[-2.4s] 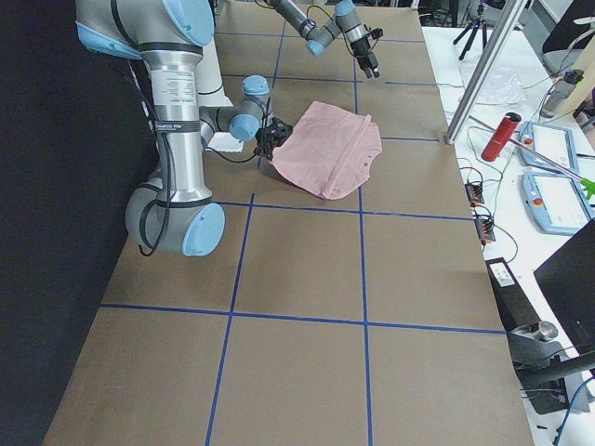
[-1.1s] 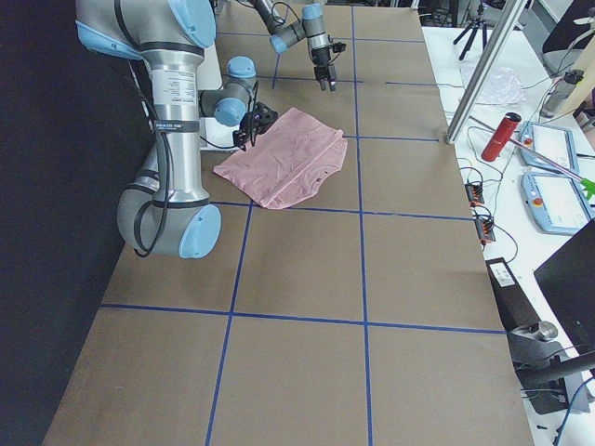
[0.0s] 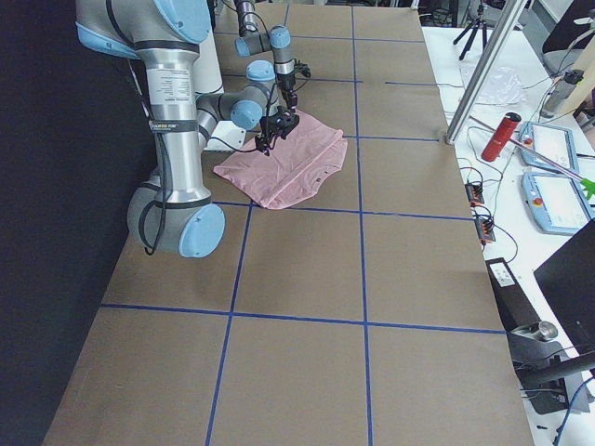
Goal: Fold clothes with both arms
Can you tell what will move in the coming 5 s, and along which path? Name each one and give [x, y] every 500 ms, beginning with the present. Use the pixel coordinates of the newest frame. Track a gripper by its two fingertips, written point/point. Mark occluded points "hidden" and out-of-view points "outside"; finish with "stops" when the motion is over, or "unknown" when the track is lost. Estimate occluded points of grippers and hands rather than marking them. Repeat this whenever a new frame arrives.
pink shirt: [286, 159] [297, 154] [309, 149] [324, 143] [341, 138] stops
robot's left gripper: [291, 112]/[294, 114] [298, 109]/[298, 109] [332, 101]/[332, 102] [378, 103]/[378, 103] [393, 101]/[395, 102] [377, 91]/[381, 93] stops
robot's right gripper: [283, 140]/[268, 155] [283, 141]/[269, 156] [288, 139]/[273, 154] [291, 130]/[277, 146] [295, 129]/[281, 144] [297, 132]/[283, 146] [296, 138]/[283, 149] [291, 142]/[279, 152] [288, 146]/[277, 155] [287, 147]/[278, 155] [283, 151]/[282, 152]

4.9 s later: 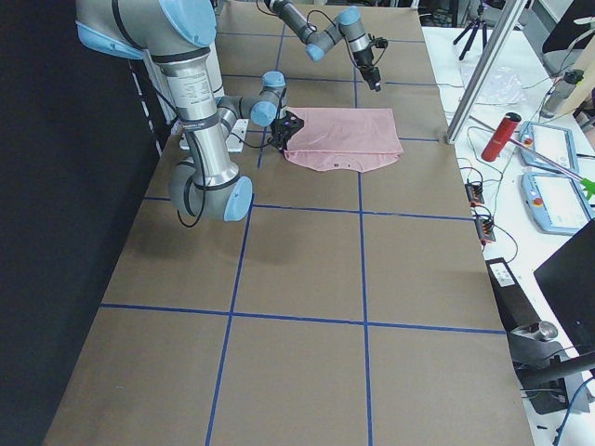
robot's left gripper: [374, 91]/[379, 93] [374, 91]/[379, 92] [341, 92]/[347, 92] [298, 99]/[304, 102] [285, 106]/[291, 109] [282, 107]/[288, 111] [283, 109]/[287, 111] [285, 109]/[285, 109] [281, 97]/[281, 97] [303, 81]/[304, 81] [338, 86]/[338, 86]
robot's right gripper: [284, 151]/[282, 153] [283, 148]/[282, 148] [282, 141]/[281, 141] [282, 140]/[281, 140] [282, 139]/[281, 140] [282, 138]/[282, 139] [282, 138]/[282, 139] [282, 138]/[282, 138] [278, 131]/[277, 131] [303, 122]/[302, 123] [343, 125]/[342, 126]

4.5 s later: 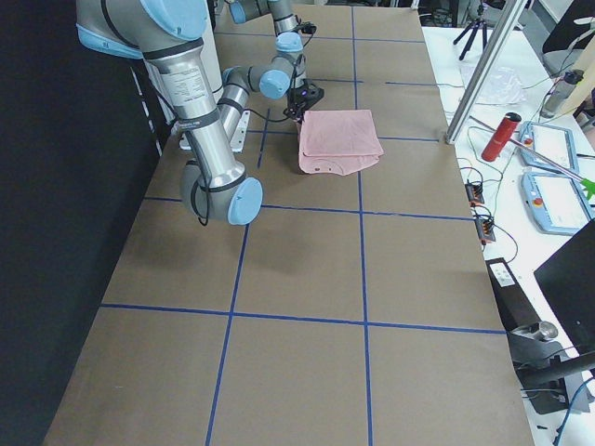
robot's left gripper: [303, 81]/[303, 82] [338, 85]/[338, 86] [353, 94]/[354, 95] [377, 97]/[380, 99] [380, 82]/[385, 89] [382, 40]/[379, 48] [374, 1]/[368, 9] outside outside outside outside
robot's right gripper: [302, 123]/[302, 123] [342, 125]/[342, 125] [360, 133]/[360, 134] [388, 146]/[383, 152] [405, 153]/[394, 170] [414, 198]/[408, 221] [404, 241]/[404, 269] [357, 262]/[356, 293] [337, 249]/[335, 280] [331, 258]/[328, 289] [325, 274]/[325, 306]

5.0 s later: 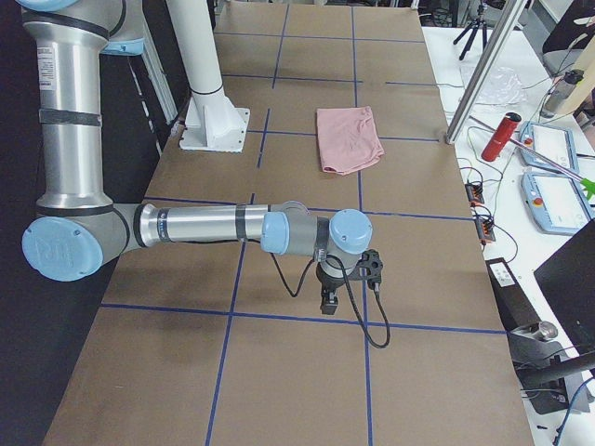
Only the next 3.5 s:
robot's right gripper: [324, 274]/[325, 306] [324, 276]/[324, 308] [324, 274]/[326, 306] [325, 272]/[326, 304] [325, 269]/[327, 301] [332, 262]/[335, 293] [335, 259]/[338, 291] [335, 254]/[339, 286]

